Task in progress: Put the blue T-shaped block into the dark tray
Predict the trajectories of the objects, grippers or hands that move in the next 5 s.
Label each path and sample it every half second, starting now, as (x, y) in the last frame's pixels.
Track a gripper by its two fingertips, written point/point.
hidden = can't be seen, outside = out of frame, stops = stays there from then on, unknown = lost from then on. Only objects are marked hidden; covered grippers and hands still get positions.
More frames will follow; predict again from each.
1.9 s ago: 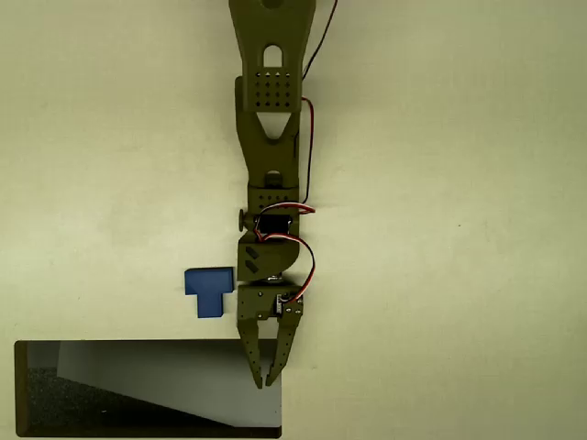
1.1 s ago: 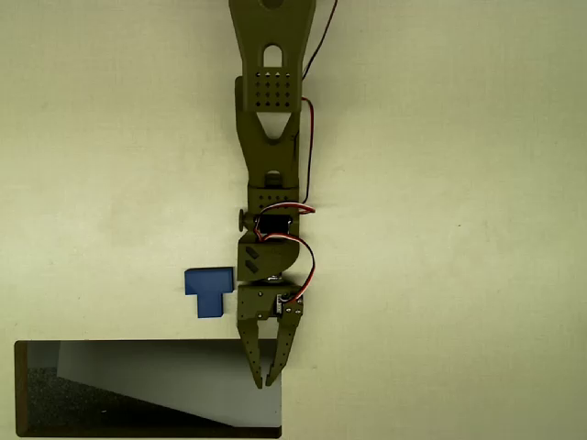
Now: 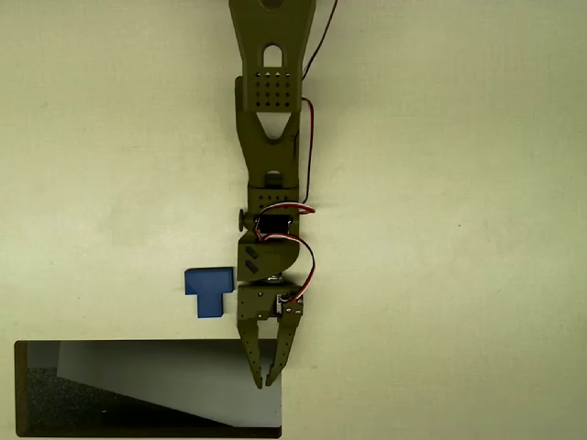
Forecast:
blue T-shaped block: (209, 291) (209, 291) (209, 291) (209, 291) (209, 292) (209, 296) (209, 313) (205, 342) hidden hidden hidden
robot gripper: (260, 388)/(268, 385) (270, 390)/(279, 388) outside outside (224, 246)/(234, 247) (213, 264)/(223, 265) (209, 287)/(219, 288) (212, 319)/(223, 319) (218, 363)/(227, 362) (239, 386)/(249, 384) (252, 387)/(262, 385)

